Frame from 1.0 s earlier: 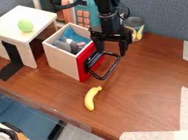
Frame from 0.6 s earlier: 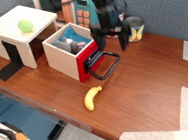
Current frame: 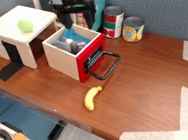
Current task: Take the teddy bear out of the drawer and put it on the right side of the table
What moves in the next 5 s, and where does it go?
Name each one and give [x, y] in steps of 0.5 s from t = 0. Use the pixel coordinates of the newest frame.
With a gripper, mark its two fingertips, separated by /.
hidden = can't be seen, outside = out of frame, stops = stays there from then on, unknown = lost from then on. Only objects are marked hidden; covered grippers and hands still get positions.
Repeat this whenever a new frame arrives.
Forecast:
gray plush animal: [70, 46] [70, 46] [68, 46] [64, 46] [64, 46] [65, 46] [65, 46] [65, 46] [64, 46] [63, 46] [65, 44]
black robot gripper: [69, 28]/[90, 28] [63, 41]/[84, 45] [62, 42]/[79, 48] [59, 44]/[70, 50] [76, 47]/[85, 51] [98, 50]/[104, 52] [99, 46]/[109, 48] [72, 35]/[94, 39] [64, 39]/[85, 44] [58, 44]/[77, 48] [62, 41]/[74, 44]

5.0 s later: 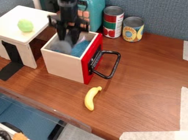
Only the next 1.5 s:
gray plush animal: [65, 44] [97, 42] [125, 76] [145, 96]
black robot gripper: [62, 41]/[74, 44] [93, 36]/[105, 39] [121, 70]/[134, 75] [135, 85]/[157, 92]

